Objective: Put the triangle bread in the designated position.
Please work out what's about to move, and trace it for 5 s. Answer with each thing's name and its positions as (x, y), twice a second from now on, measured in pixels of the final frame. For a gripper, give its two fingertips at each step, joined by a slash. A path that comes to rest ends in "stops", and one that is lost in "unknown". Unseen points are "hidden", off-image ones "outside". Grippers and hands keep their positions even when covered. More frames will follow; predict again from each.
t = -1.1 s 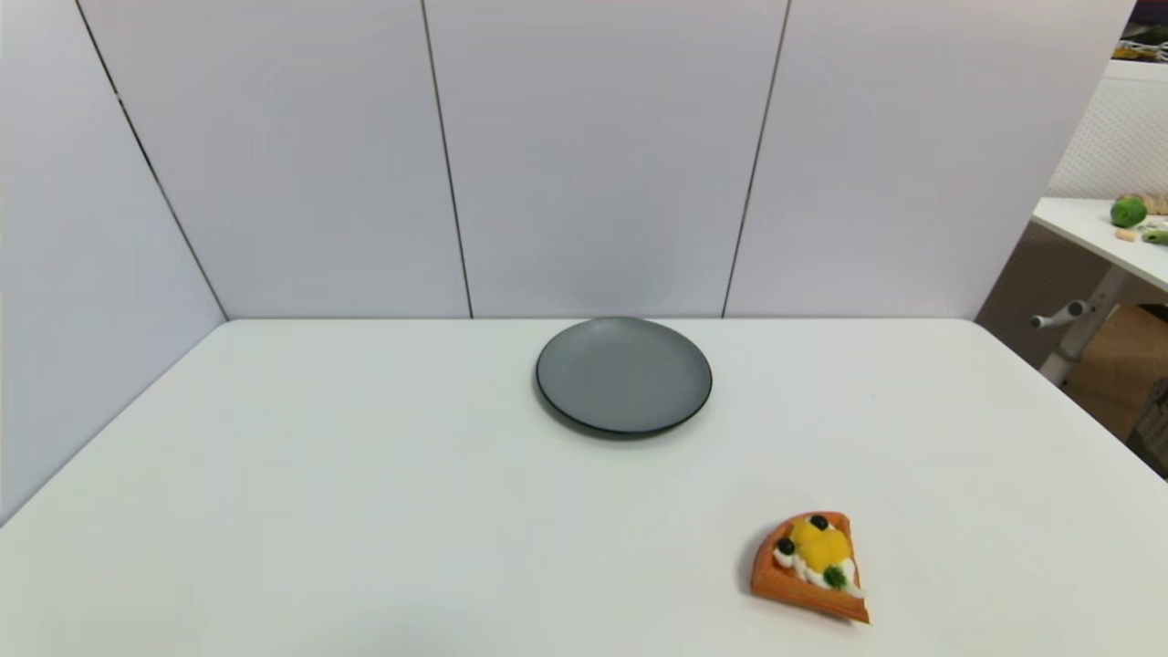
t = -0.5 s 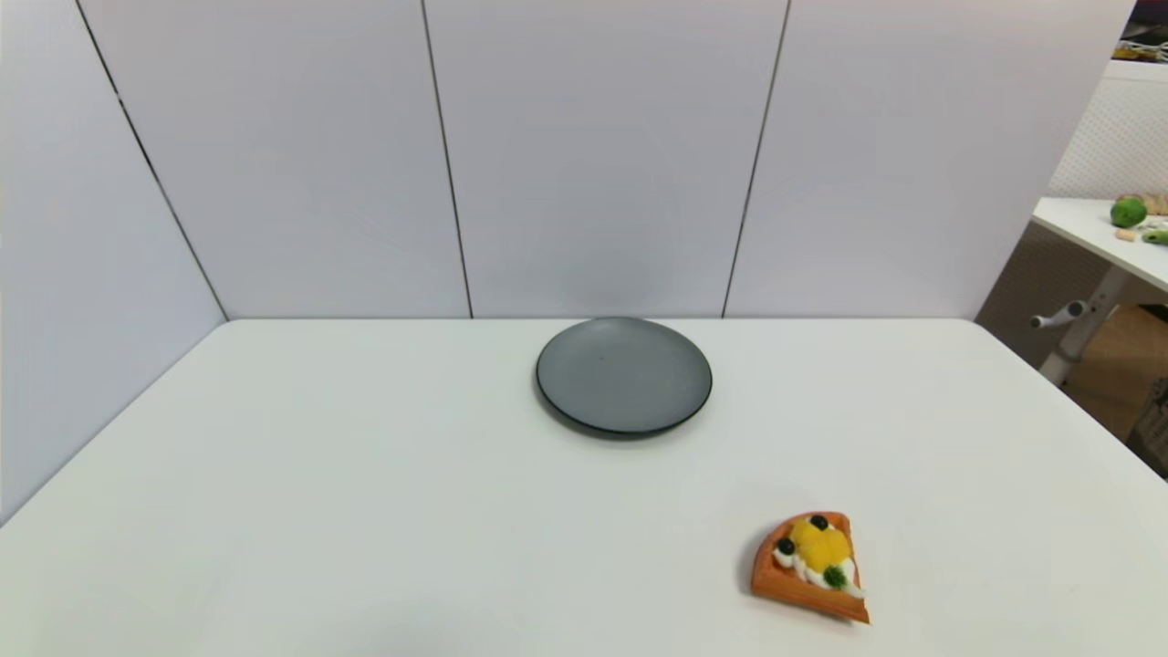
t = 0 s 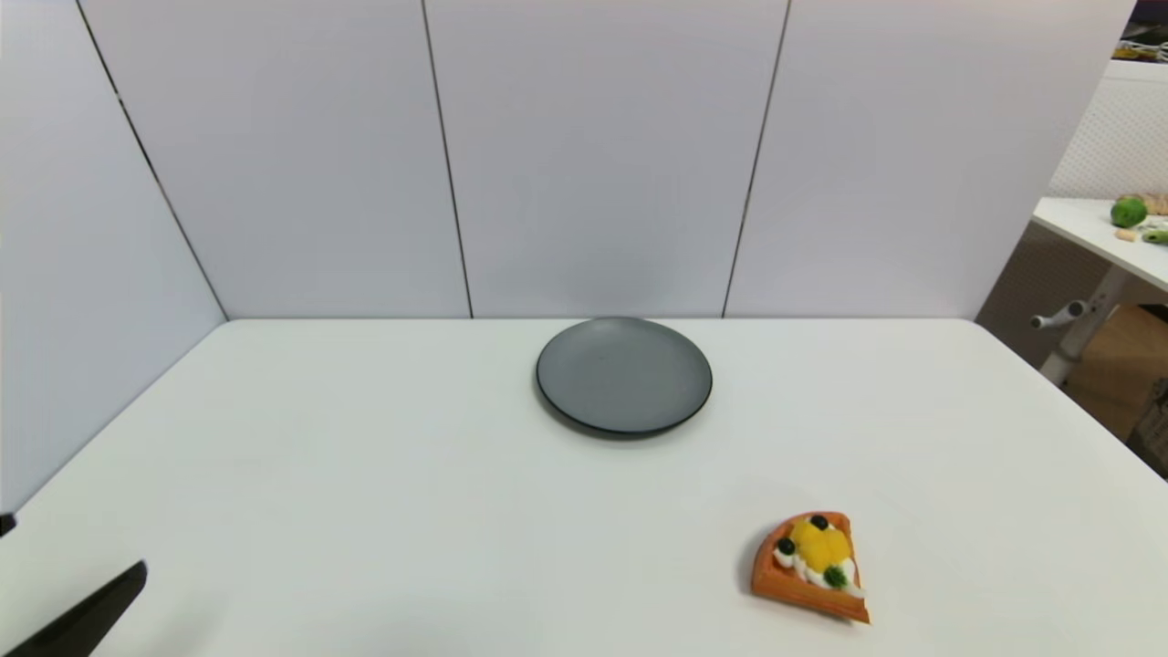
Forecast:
triangle bread with toppings: (812, 568) (812, 568) (812, 568) (812, 568) (812, 568) (812, 568) (812, 567) (810, 565) (808, 564) (825, 510) (740, 362)
robot's left gripper: (9, 525)/(136, 580) (443, 334)/(519, 413) (707, 415)/(787, 523) (741, 434)/(828, 545) (808, 461)/(933, 572) (796, 496)/(910, 604) (792, 492)/(902, 597) (791, 502)/(898, 606) (797, 539)/(858, 602) (824, 488)/(888, 542) (752, 342)/(809, 376)

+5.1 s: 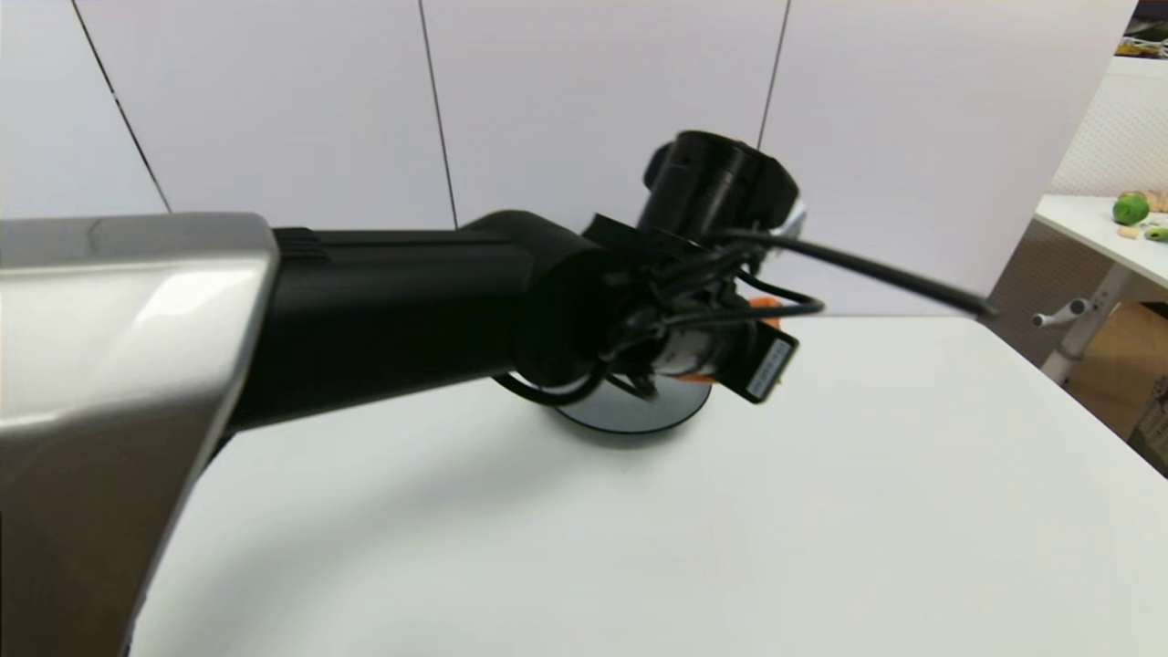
triangle bread with toppings: (728, 341) (528, 263) (438, 297) (447, 337) (464, 353) (482, 369) stops
robot's left gripper: (731, 323)/(786, 355) (519, 241)/(561, 257) (432, 285)/(471, 296) (445, 325)/(481, 338) (475, 344)/(508, 358) (486, 353)/(522, 370) (479, 348)/(531, 371) (459, 277)/(525, 301) (336, 257)/(429, 292) outside/(66, 385) outside/(40, 653)

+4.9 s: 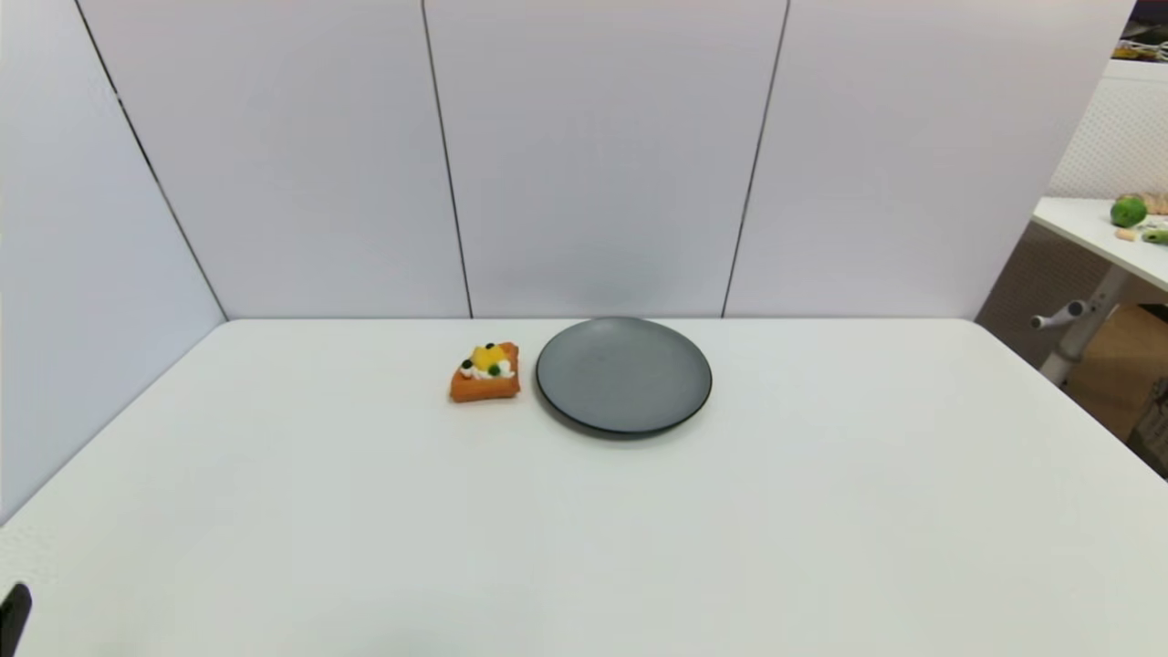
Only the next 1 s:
robot's left gripper: outside/(15, 596) outside outside

